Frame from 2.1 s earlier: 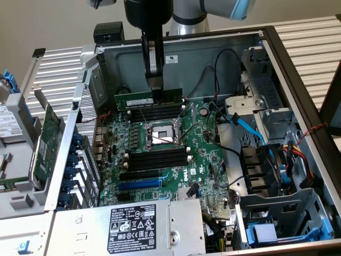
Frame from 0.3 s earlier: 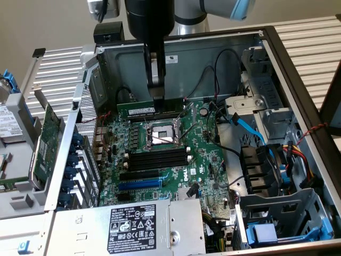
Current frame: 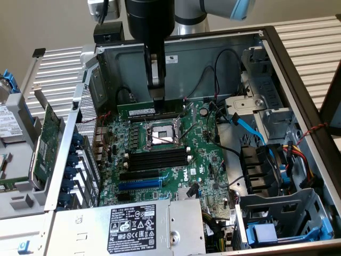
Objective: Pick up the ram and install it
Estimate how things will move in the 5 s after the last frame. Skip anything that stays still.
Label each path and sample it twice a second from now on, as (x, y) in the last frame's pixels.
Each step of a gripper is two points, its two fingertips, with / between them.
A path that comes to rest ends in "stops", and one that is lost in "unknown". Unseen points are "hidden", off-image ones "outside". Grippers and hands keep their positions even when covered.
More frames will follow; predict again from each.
green RAM stick: (151, 110) (151, 111) (152, 113) (152, 115) (152, 117) (153, 120) (153, 122) (153, 124) (154, 125) stops
black two-finger gripper: (160, 113)/(160, 111) (160, 115)/(160, 112) (160, 117)/(160, 114) (160, 118)/(160, 116) (161, 120)/(161, 118) (161, 123)/(161, 121) (161, 126)/(161, 124) (161, 127)/(161, 125) (162, 129)/(162, 127) stops

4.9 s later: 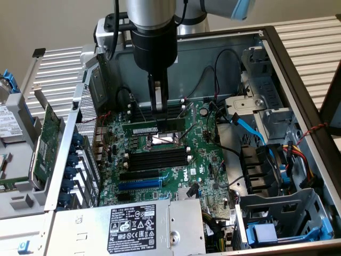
green RAM stick: (154, 128) (154, 128) (154, 129) (154, 131) (154, 133) (154, 133) (154, 134) (155, 136) (155, 137) stops
black two-finger gripper: (162, 131)/(162, 129) (162, 131)/(162, 129) (162, 132)/(162, 130) (162, 134)/(162, 132) (161, 136)/(161, 134) (162, 137)/(162, 135) (162, 137)/(162, 135) (162, 139)/(162, 137) (163, 140)/(163, 138) (163, 142)/(163, 140) (163, 143)/(163, 141)

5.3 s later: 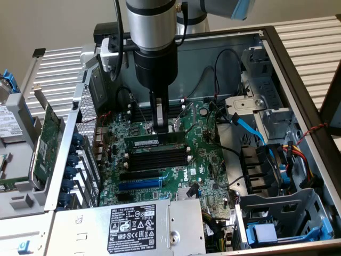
green RAM stick: (155, 140) (155, 142) (156, 143) (156, 144) (156, 145) (156, 146) stops
black two-finger gripper: (163, 143)/(163, 141) (163, 145)/(163, 143) (163, 146)/(163, 144) (163, 147)/(163, 145) (163, 149)/(163, 146) (163, 149)/(163, 147) (164, 150)/(164, 147) stops

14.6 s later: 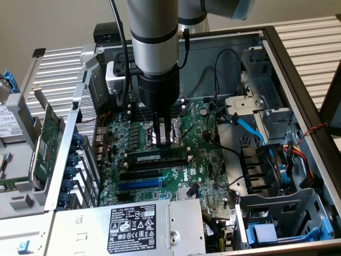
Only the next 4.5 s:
black two-finger gripper: (165, 158)/(165, 156) (165, 159)/(165, 157) (165, 160)/(165, 157) (165, 160)/(164, 156) (165, 161)/(164, 155) (165, 162)/(164, 154) (165, 162)/(164, 154) (163, 160)/(162, 151) (162, 158)/(161, 148) (161, 156)/(160, 147)

